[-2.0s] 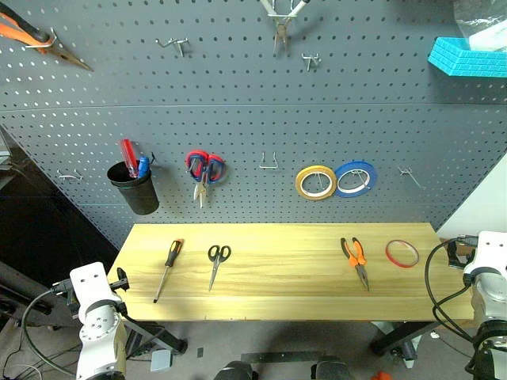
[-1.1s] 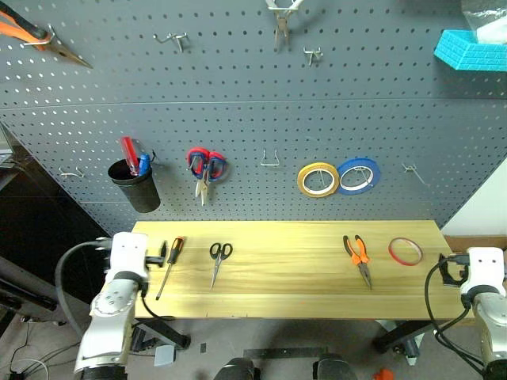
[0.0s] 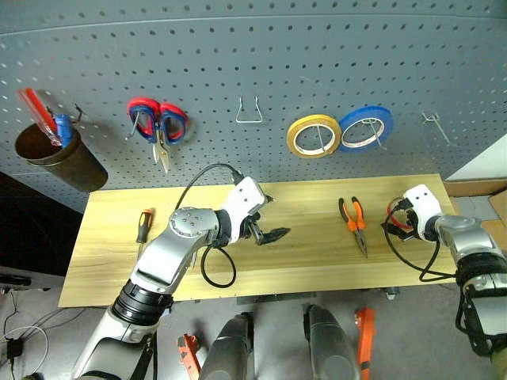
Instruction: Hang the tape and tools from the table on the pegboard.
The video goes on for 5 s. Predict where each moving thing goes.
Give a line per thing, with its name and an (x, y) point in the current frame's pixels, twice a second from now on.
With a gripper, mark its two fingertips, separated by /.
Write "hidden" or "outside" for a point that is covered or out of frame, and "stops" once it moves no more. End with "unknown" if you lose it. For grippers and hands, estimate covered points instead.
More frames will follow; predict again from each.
red tape roll: (402, 213) (402, 213) (405, 215) (426, 189) (441, 156) (444, 134) (429, 133) (425, 129) (426, 128) (424, 127) (414, 125)
orange and black pliers: (355, 224) (355, 223) (357, 224) (358, 223) (356, 220) (354, 218) (352, 218) (348, 217) (348, 215) (350, 218) (322, 202)
black-handled scissors: (196, 237) (194, 235) (199, 232) (197, 232) (195, 233) (193, 234) (191, 235) (188, 237) stops
orange and black screwdriver: (142, 241) (140, 238) (144, 235) (143, 236) (141, 237) (139, 237) (135, 239) (132, 241) stops
left gripper: (273, 199)/(291, 230) (296, 226)/(300, 267) (305, 224)/(307, 268) (309, 212)/(314, 256) (313, 200)/(319, 244) (312, 188)/(320, 231) (276, 202)/(282, 240) (264, 209)/(269, 244) (265, 208)/(270, 244) (263, 212)/(269, 246) (238, 195)/(255, 225)
right gripper: (383, 224)/(406, 210) (387, 226)/(401, 212) (394, 221)/(400, 216) (410, 201)/(416, 197) (419, 169)/(425, 167) (418, 148)/(425, 146) (359, 195)/(382, 192) (335, 216)/(363, 213) (340, 216)/(356, 214) (343, 219)/(357, 216) (309, 203)/(334, 195)

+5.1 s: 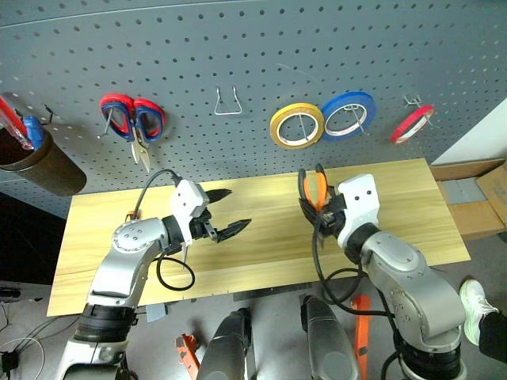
red tape roll: (412, 124) (408, 125) (411, 126) (412, 128) (412, 128) (412, 129) (413, 130) (414, 131) (415, 134) stops
orange and black pliers: (315, 198) (280, 109) (222, 44) (218, 60) (227, 86) (240, 91) (246, 93) (250, 93) (253, 95) (254, 97) (257, 98)
black-handled scissors: (185, 236) (185, 235) (185, 234) (185, 233) (186, 233) (187, 233) (188, 233) (190, 232) (190, 232) (184, 230) (164, 198)
orange and black screwdriver: (128, 244) (127, 243) (126, 242) (126, 241) (126, 241) (128, 241) (129, 240) (132, 239) (135, 239) stops
left gripper: (232, 191)/(252, 219) (202, 176)/(230, 199) (182, 162)/(216, 183) (183, 153)/(219, 174) (185, 153)/(221, 173) (185, 167)/(218, 185) (180, 202)/(213, 214) (165, 238)/(200, 240) (170, 235)/(196, 236) (177, 234)/(184, 235) (161, 204)/(169, 205)
right gripper: (301, 199)/(329, 190) (258, 109)/(298, 91) (191, 38)/(237, 14) (192, 58)/(229, 31) (212, 87)/(248, 60) (245, 63)/(293, 33) (264, 116)/(308, 89) (260, 222)/(282, 196) (257, 243)/(277, 212) (260, 233)/(281, 201) (261, 218)/(280, 179)

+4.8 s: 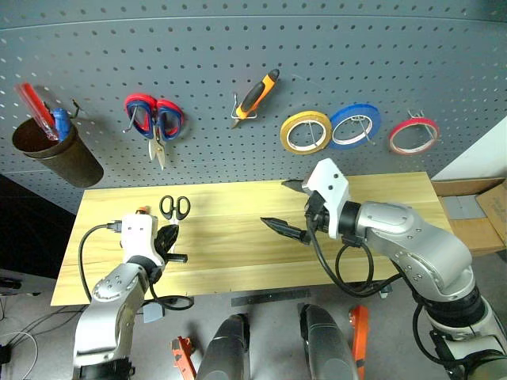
red tape roll: (414, 136) (416, 138) (417, 144) (417, 144) (415, 143) (410, 141) (407, 138) (416, 130) (413, 123) (410, 124) (414, 134)
orange and black pliers: (256, 97) (259, 99) (264, 104) (264, 104) (263, 104) (258, 104) (253, 101) (251, 91) (242, 86) (239, 88) (252, 94)
black-handled scissors: (173, 221) (149, 165) (143, 150) (153, 154) (158, 152) (155, 144) (150, 141) (138, 135) (126, 133) (125, 135) (142, 136)
orange and black screwdriver: (136, 240) (139, 239) (143, 240) (143, 240) (142, 240) (139, 242) (135, 242) (132, 238) (127, 240) (124, 244) (111, 210)
left gripper: (170, 226)/(177, 226) (148, 172)/(156, 173) (143, 159)/(151, 161) (152, 161)/(159, 162) (150, 161)/(167, 165) (134, 202)/(162, 204) (101, 229)/(133, 230) (111, 222)/(142, 222) (128, 216)/(145, 218) (121, 224)/(133, 225) (106, 187)/(123, 187)
right gripper: (261, 218)/(281, 183) (261, 217)/(277, 173) (265, 211)/(280, 168) (261, 210)/(277, 166) (250, 189)/(271, 140) (250, 188)/(273, 146) (231, 210)/(256, 177) (219, 219)/(244, 187) (218, 219)/(242, 187) (219, 208)/(243, 174) (217, 202)/(234, 156)

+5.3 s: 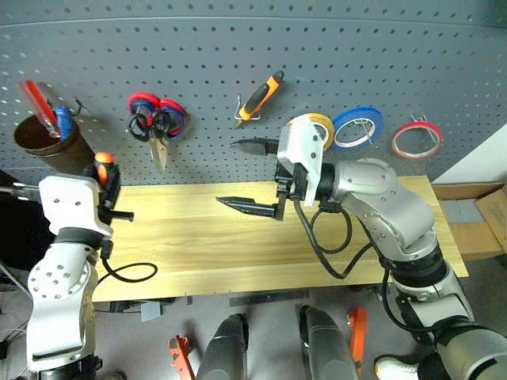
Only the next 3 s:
red tape roll: (417, 140) (412, 148) (404, 151) (400, 152) (390, 156) (382, 160) (375, 166)
orange and black pliers: (260, 98) (262, 109) (258, 115) (256, 116) (252, 123) (250, 131) (249, 140)
black-handled scissors: (151, 136) (158, 142) (158, 147) (158, 148) (160, 154) (164, 161) (169, 168)
orange and black screwdriver: (103, 190) (50, 118) (15, 68) (21, 93) (45, 117) (73, 144) (101, 167)
left gripper: (97, 165)/(116, 165) (43, 85)/(60, 83) (3, 27)/(19, 23) (3, 61)/(19, 56) (67, 101)/(88, 102) (148, 150)/(176, 157) (201, 201)/(234, 211)
right gripper: (215, 198)/(229, 145) (217, 184)/(232, 131) (215, 176)/(231, 124) (208, 174)/(223, 121) (232, 185)/(252, 139) (264, 199)/(289, 161) (300, 214)/(328, 188)

